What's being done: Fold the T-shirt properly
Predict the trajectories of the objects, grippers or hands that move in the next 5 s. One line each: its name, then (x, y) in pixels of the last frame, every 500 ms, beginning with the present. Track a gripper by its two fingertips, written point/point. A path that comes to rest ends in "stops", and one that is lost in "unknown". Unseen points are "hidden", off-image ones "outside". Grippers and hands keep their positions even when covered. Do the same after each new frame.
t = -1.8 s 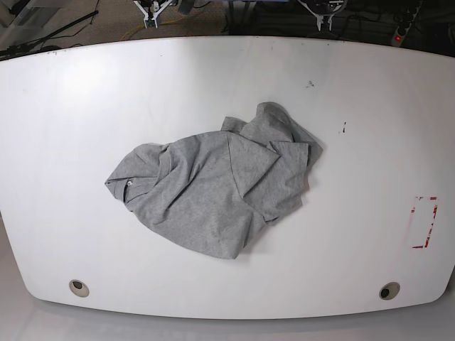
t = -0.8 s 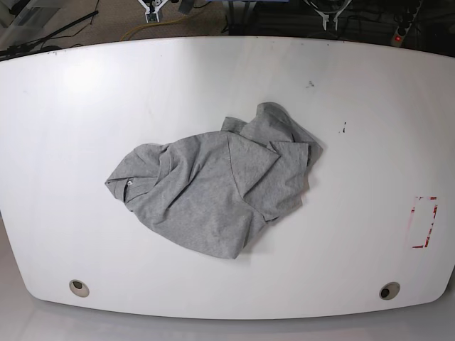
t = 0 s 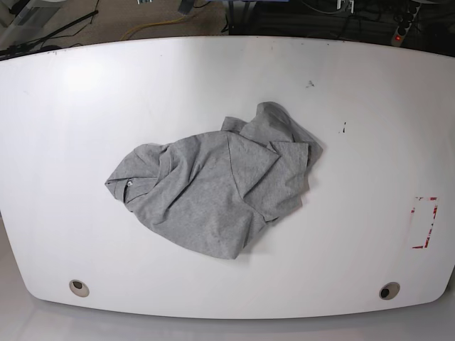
robot's left gripper: outside (363, 4)/outside (377, 9)/(347, 6) (378, 39)/(348, 37) (372, 91)/(341, 87) (359, 127)/(327, 118) (360, 124)/(329, 114) (363, 122)/(332, 112) (363, 123)/(332, 114) (362, 122)/(331, 113) (345, 125)/(315, 114)
robot's right gripper: outside outside outside/(137, 3) (141, 44)/(127, 47) (160, 76)/(141, 80) (176, 118)/(151, 125) (180, 138)/(158, 141) (196, 146)/(176, 147) (198, 151)/(187, 152) (188, 152)/(187, 152) (163, 180)/(163, 180)

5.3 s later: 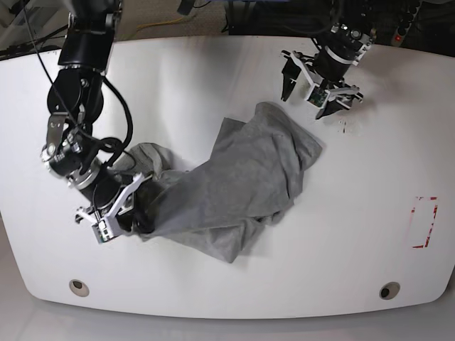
grey T-shirt: (223, 184) (211, 200) (209, 201) (207, 205) (202, 214) (197, 237) (198, 285) (205, 228) (225, 183) (247, 155) (257, 137)
robot's left gripper: (318, 114)/(290, 99) (290, 119)/(263, 101) (285, 134)/(260, 117) (260, 134)/(259, 132) (317, 166)/(315, 165) (343, 246)/(341, 245) (409, 308)/(407, 307) (393, 247)/(391, 246) (382, 166)/(381, 165) (405, 131)/(404, 130) (417, 115)/(416, 114)
robot's right gripper: (146, 230)/(145, 231) (119, 292)/(118, 293) (124, 289)/(124, 290) (124, 289)/(123, 290) (103, 318)/(102, 319) outside outside (56, 310)/(55, 311) (73, 205)/(72, 205) (85, 151)/(84, 151) (93, 130)/(92, 130)

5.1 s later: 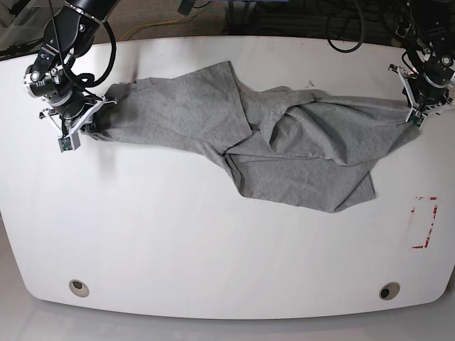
grey T-shirt: (259, 134) (258, 134) (258, 134) (258, 134) (259, 134) (260, 134) (261, 134) (261, 134) (261, 142) (262, 176) (259, 259)
robot's left gripper: (419, 116)/(414, 113) (427, 144)/(398, 131) (435, 169)/(405, 159) (411, 197)/(383, 190) (380, 195)/(355, 192) (384, 195)/(361, 194) (375, 200)/(353, 201) (364, 199)/(359, 199) (374, 199)/(373, 199) (400, 240)/(399, 240) outside/(454, 302)
robot's right gripper: (93, 130)/(92, 130) (93, 132)/(93, 132) (97, 131)/(96, 131) (97, 132)/(96, 132) (102, 131)/(101, 131) (105, 131)/(105, 131) (106, 131)/(105, 131) (106, 131)/(105, 131) (102, 138)/(101, 138) (65, 207)/(64, 207) (36, 317)/(35, 317)

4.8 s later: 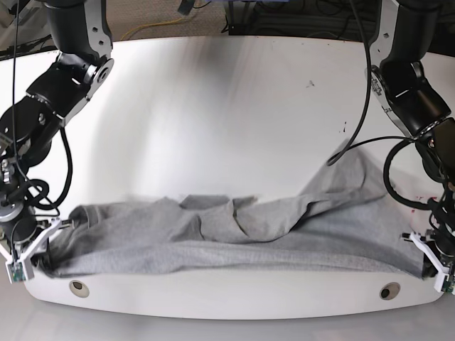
grey T-shirt: (262, 229) (256, 304) (256, 264) (251, 229) (247, 194) (243, 164) (243, 158) (244, 153) (243, 153) (241, 156) (240, 158)
robot's left gripper: (429, 277)/(428, 277) outside outside (430, 211)/(429, 210) (435, 139)/(434, 139) (438, 103)/(437, 103) (433, 91)/(432, 90) (446, 93)/(445, 92) (440, 110)/(439, 110) (445, 138)/(444, 138) (427, 168)/(426, 168)
robot's right gripper: (45, 268)/(44, 268) outside (43, 289)/(42, 289) (85, 171)/(84, 171) (97, 121)/(96, 121) (102, 96)/(101, 96) (105, 74)/(105, 74) (99, 73)/(99, 73) (93, 104)/(92, 104) (97, 107)/(96, 107) (94, 108)/(94, 108)

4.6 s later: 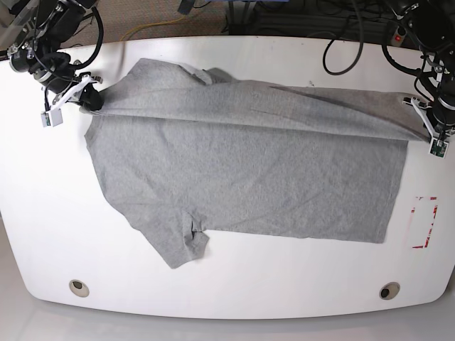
grey T-shirt: (241, 157) (240, 159) (238, 161) (235, 161) (235, 161) (235, 161) (235, 162) (235, 165) stops
robot's left gripper: (439, 145)/(438, 145) (423, 168)/(422, 168) (412, 170)/(412, 170) (418, 170)/(395, 161) (426, 162)/(401, 151) (399, 148)/(374, 135) (392, 147)/(367, 133) (389, 145)/(367, 134) (388, 139)/(367, 128) stops
robot's right gripper: (96, 108)/(95, 108) (94, 111)/(93, 111) (94, 115)/(93, 115) (94, 126)/(77, 123) (114, 93)/(93, 90) (130, 82)/(113, 75) (151, 84)/(135, 80) (137, 81)/(136, 81) (109, 136)/(109, 136) (116, 169)/(115, 169) (109, 172)/(95, 170)

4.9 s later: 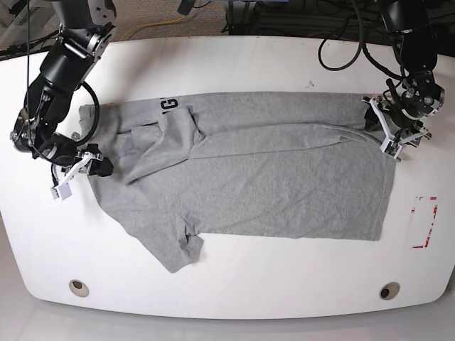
grey T-shirt: (234, 168) (235, 167) (236, 166) (237, 165) (238, 165) (238, 164) (240, 158) (243, 146) (244, 141) stops
robot's left gripper: (389, 138)/(368, 126) (399, 140)/(377, 128) (419, 133)/(396, 126) (411, 124)/(389, 118) (404, 122)/(396, 119) (402, 122)/(401, 122) (417, 118)/(416, 118) (421, 114)/(420, 114) (443, 103)/(420, 97) (424, 149)/(400, 139) (427, 132)/(403, 120)
robot's right gripper: (110, 174)/(102, 173) (87, 138)/(66, 137) (90, 113)/(69, 113) (91, 125)/(69, 125) (102, 129)/(82, 129) (91, 125)/(89, 125) (88, 100)/(85, 101) (93, 81)/(85, 82) (95, 80)/(78, 85) (111, 109)/(94, 115) (136, 104)/(119, 111)

